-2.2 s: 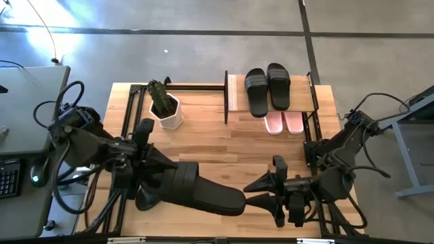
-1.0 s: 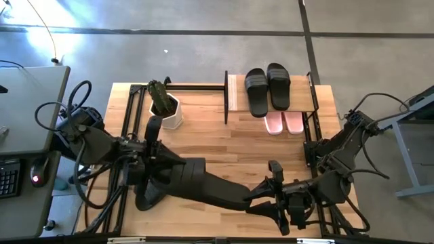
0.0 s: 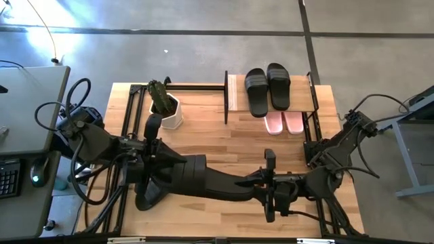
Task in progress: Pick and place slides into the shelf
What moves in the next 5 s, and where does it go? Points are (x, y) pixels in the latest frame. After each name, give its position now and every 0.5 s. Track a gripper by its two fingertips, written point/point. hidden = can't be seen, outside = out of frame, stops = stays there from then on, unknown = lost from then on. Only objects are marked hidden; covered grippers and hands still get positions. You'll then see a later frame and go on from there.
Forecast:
black slide sandal: (202, 180) (202, 179) (224, 136) (222, 150) (228, 158) (245, 156) (243, 138) (241, 124) (237, 123) stops
robot's left gripper: (186, 162)/(186, 163) (187, 159)/(184, 168) (166, 135)/(163, 151) (165, 140)/(162, 153) (166, 145)/(162, 158) (166, 147)/(161, 159) (171, 152)/(166, 164) (171, 156)/(166, 167) (171, 157)/(165, 168) stops
robot's right gripper: (235, 189)/(235, 184) (235, 184)/(235, 181) (248, 156)/(249, 154) (261, 155)/(262, 152) (243, 171)/(244, 170) (252, 170)/(252, 169) (248, 156)/(248, 154) (243, 138)/(243, 137) (240, 134)/(240, 133) (239, 133)/(239, 131) (237, 138)/(237, 135)

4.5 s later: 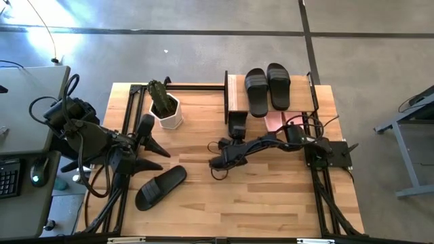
black slide sandal: (161, 188) (161, 188) (161, 188) (161, 188) (161, 188) (161, 188) (161, 188) (161, 188) (161, 187) (164, 186) (170, 181)
robot's left gripper: (170, 158)/(165, 168) (170, 160)/(164, 170) (170, 160)/(164, 170) (170, 160)/(164, 170) (162, 177)/(153, 186) (149, 198)/(142, 206) (150, 195)/(145, 202) (147, 199)/(141, 205) (151, 192)/(146, 198) (154, 190)/(150, 195) (158, 189)/(157, 190)
robot's right gripper: (239, 133)/(239, 131) (237, 138)/(237, 135) (236, 141)/(237, 137) (239, 146)/(240, 139) (240, 156)/(242, 148) (245, 172)/(248, 161) (246, 171)/(249, 161) (246, 170)/(249, 160) (246, 168)/(249, 158) (245, 167)/(249, 156) (244, 165)/(248, 154)

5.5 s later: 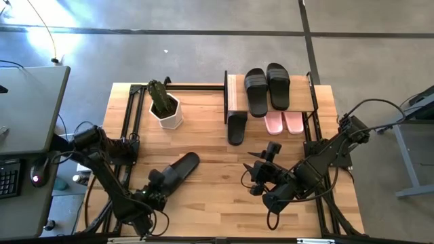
black slide sandal: (176, 176) (174, 187) (171, 199) (171, 199) (171, 199) (171, 199) (171, 199) (171, 198) (173, 190) (174, 186) (177, 184)
robot's left gripper: (165, 184)/(165, 184) (170, 186)/(170, 186) (156, 202)/(156, 202) (156, 212)/(150, 217) (162, 210)/(154, 220) (165, 209)/(159, 216) (165, 211)/(160, 217) (166, 209)/(162, 216) (166, 196)/(163, 202) (171, 192)/(169, 197) (173, 191)/(172, 197)
robot's right gripper: (244, 163)/(248, 153) (239, 170)/(242, 159) (234, 187)/(234, 176) (232, 187)/(232, 176) (231, 182)/(231, 172) (230, 180)/(231, 170) (231, 178)/(232, 168) stops

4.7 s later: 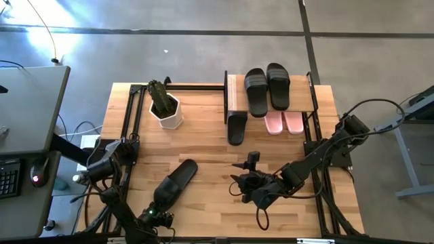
black slide sandal: (175, 186) (178, 182) (178, 182) (189, 184) (186, 179) (179, 186) (178, 190) (179, 190) (181, 189) (201, 158) (235, 151)
robot's left gripper: (172, 192)/(170, 198) (174, 190)/(173, 194) (175, 190)/(175, 190) (183, 190)/(183, 190) (171, 171)/(171, 171) (156, 185)/(156, 185) (156, 188)/(156, 188) (156, 188)/(156, 188) (156, 189)/(156, 195) (149, 169)/(149, 184) (146, 162)/(147, 174)
robot's right gripper: (231, 176)/(232, 166) (231, 176)/(232, 166) (229, 174)/(231, 164) (227, 177)/(228, 166) (242, 188)/(242, 175) (234, 185)/(232, 171) (225, 188)/(221, 174) (218, 190)/(215, 181) (217, 181)/(216, 179) (227, 163)/(227, 161) (257, 163)/(257, 161)

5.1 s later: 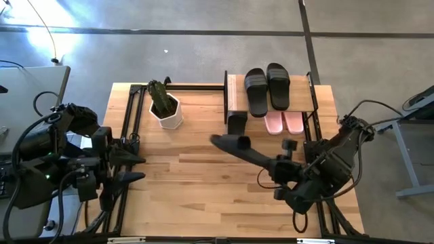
black slide sandal: (242, 151) (261, 168) (263, 157) (262, 147) (260, 140) (259, 136) stops
robot's left gripper: (146, 162)/(147, 174) (147, 163)/(147, 175) (147, 166)/(147, 178) (147, 167)/(147, 179) (147, 171)/(146, 182) (147, 171)/(146, 183) (147, 173)/(146, 184) (147, 178)/(145, 190) (146, 183)/(143, 194) (141, 211)/(134, 221) (148, 223)/(140, 233)
robot's right gripper: (264, 165)/(264, 163) (277, 182)/(277, 180) (276, 172)/(277, 170) (271, 161)/(272, 160) (266, 154)/(267, 152) (262, 145)/(263, 144) (260, 146)/(262, 141) (256, 153)/(259, 145) (258, 156)/(261, 147) (258, 159)/(260, 150) (259, 160)/(261, 151)

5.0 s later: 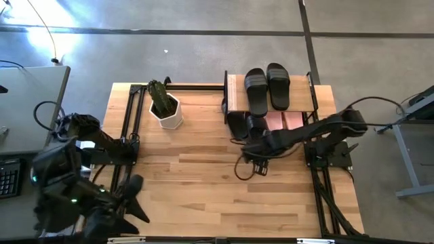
black slide sandal: (257, 134) (257, 136) (257, 136) (257, 135) (257, 135) (257, 134) (257, 127) (256, 124) stops
robot's left gripper: (148, 223)/(140, 233) (182, 236)/(172, 243) (207, 223)/(199, 229) (212, 223)/(203, 229) (211, 222)/(203, 228) (223, 220)/(215, 226) (221, 219)/(218, 221) (218, 221)/(218, 221) (216, 214)/(216, 214) (213, 211)/(213, 211) (210, 214)/(210, 214)
robot's right gripper: (259, 160)/(261, 151) (262, 171)/(263, 168) (256, 167)/(256, 167) (255, 156)/(255, 156) (253, 154)/(253, 154) (256, 164)/(256, 164) (255, 155)/(255, 155) (251, 146)/(251, 146) (251, 150)/(251, 150) (260, 160)/(260, 160) (258, 152)/(258, 152)

